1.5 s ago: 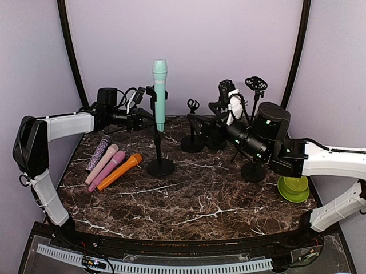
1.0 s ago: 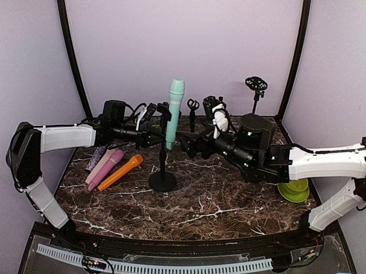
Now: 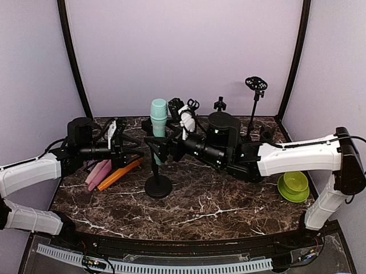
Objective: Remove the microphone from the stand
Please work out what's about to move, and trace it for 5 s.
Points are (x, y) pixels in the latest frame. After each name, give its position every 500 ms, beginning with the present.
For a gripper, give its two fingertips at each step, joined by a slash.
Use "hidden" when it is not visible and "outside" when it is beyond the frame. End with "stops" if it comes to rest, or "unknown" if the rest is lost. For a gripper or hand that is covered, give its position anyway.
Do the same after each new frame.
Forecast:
mint green microphone: (159, 128) (161, 128) (164, 128) (166, 128) (166, 128) (165, 129) (170, 122) (188, 83) (186, 80) (143, 106) (125, 108)
robot's left gripper: (140, 143)/(143, 154) (139, 125)/(138, 140) (147, 117)/(140, 132) (149, 118)/(143, 133) (159, 118)/(152, 130) (156, 124)/(151, 132) (156, 123)/(152, 131) (158, 120)/(151, 133) (145, 101)/(139, 123) (132, 98)/(124, 116) (128, 114)/(123, 126)
robot's right gripper: (145, 140)/(165, 123) (149, 136)/(155, 130) (153, 137)/(158, 128) (147, 137)/(160, 116) (157, 125)/(168, 109) (159, 124)/(167, 113) (163, 119)/(169, 109) (188, 73)/(195, 64) (198, 61)/(202, 56) (144, 92)/(149, 89) (121, 95)/(127, 89)

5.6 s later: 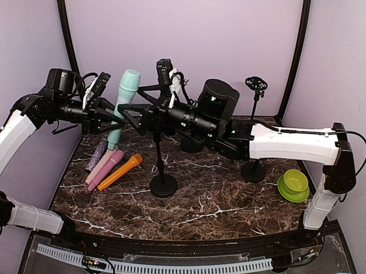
mint green microphone: (124, 107) (130, 120) (142, 123) (144, 132) (142, 136) stops
black round-base stand with clip: (161, 161) (161, 161) (161, 161) (161, 161) (161, 161) (161, 161) (161, 161) (162, 159) (155, 148) (148, 139) (145, 139)
robot's left gripper: (125, 116)/(124, 123) (128, 125)/(131, 128) (139, 127)/(142, 131) (140, 135)/(143, 139) (138, 136)/(141, 141) (134, 138)/(140, 146) (129, 120)/(138, 130) (123, 125)/(132, 135) (138, 162)/(139, 171) (143, 156)/(141, 163) (142, 162)/(139, 170)
robot's right gripper: (120, 107)/(139, 90) (181, 85)/(203, 74) (187, 106)/(210, 96) (183, 136)/(205, 122) (176, 150)/(202, 138) (159, 171)/(179, 159) (156, 165)/(170, 157) (159, 162)/(163, 160) (149, 144)/(153, 141) (143, 144)/(147, 141) (140, 144)/(144, 142)

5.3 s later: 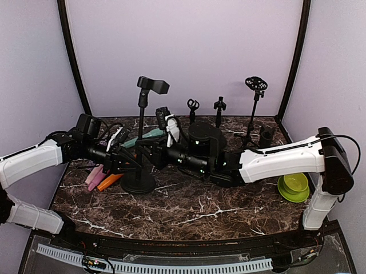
black round-base stand with clip: (142, 139) (143, 133) (141, 131) (141, 126) (143, 120) stops
robot's left gripper: (141, 166)/(140, 168) (143, 159)/(141, 162) (143, 158)/(141, 160) (140, 155)/(137, 156) (144, 148)/(142, 150) (144, 148)/(143, 150) (144, 148)/(143, 150) (142, 151)/(141, 152) (139, 153)/(136, 154) (141, 148)/(139, 150) (142, 148)/(141, 150)
robot's right gripper: (138, 143)/(142, 141) (137, 135)/(141, 133) (136, 133)/(140, 132) (138, 130)/(139, 128) (138, 118)/(152, 116) (133, 127)/(147, 124) (136, 127)/(142, 125) (137, 128)/(140, 127) (136, 129)/(134, 128) (138, 121)/(148, 120) (128, 125)/(139, 122)

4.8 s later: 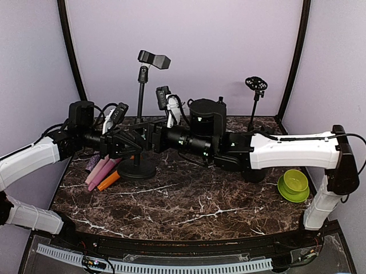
black round-base stand with clip: (141, 119) (142, 122) (140, 120) (135, 119) (138, 117) (141, 115) (140, 124) (139, 127) (138, 125) (137, 130) (138, 133)
robot's left gripper: (142, 148)/(140, 150) (142, 149)/(141, 151) (141, 147)/(139, 149) (135, 150)/(131, 152) (138, 144)/(136, 146) (143, 142)/(142, 144) (142, 143)/(142, 145) (142, 145)/(141, 147) (139, 141)/(137, 143) (140, 141)/(137, 143) (140, 143)/(137, 147)
robot's right gripper: (131, 128)/(144, 125) (131, 125)/(137, 124) (129, 122)/(133, 121) (124, 125)/(123, 124) (130, 121)/(135, 119) (130, 127)/(143, 123) (131, 121)/(137, 120) (132, 123)/(136, 121) (130, 121)/(137, 116) (131, 128)/(140, 124) (130, 128)/(135, 126)

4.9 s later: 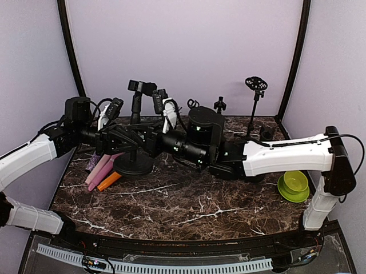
black round-base stand with clip: (136, 132) (161, 139) (167, 139) (164, 134) (165, 137) stops
short black stand with wide holder: (259, 157) (259, 157) (259, 157) (259, 157) (259, 157) (259, 157) (260, 156) (268, 153) (284, 157) stops
robot's left gripper: (139, 144)/(137, 146) (125, 133)/(127, 144) (109, 135)/(117, 140) (106, 131)/(115, 136) (93, 121)/(104, 125) (93, 142)/(106, 146) (93, 147)/(108, 153) (91, 144)/(107, 149) (86, 145)/(103, 148) stops
robot's right gripper: (130, 128)/(135, 126) (156, 135)/(161, 133) (163, 133)/(167, 131) (161, 132)/(167, 130) (164, 136)/(185, 130) (208, 141)/(232, 138) (250, 146)/(274, 147) (277, 140)/(299, 144) (285, 142)/(305, 147) (282, 142)/(302, 146) (281, 142)/(301, 145)

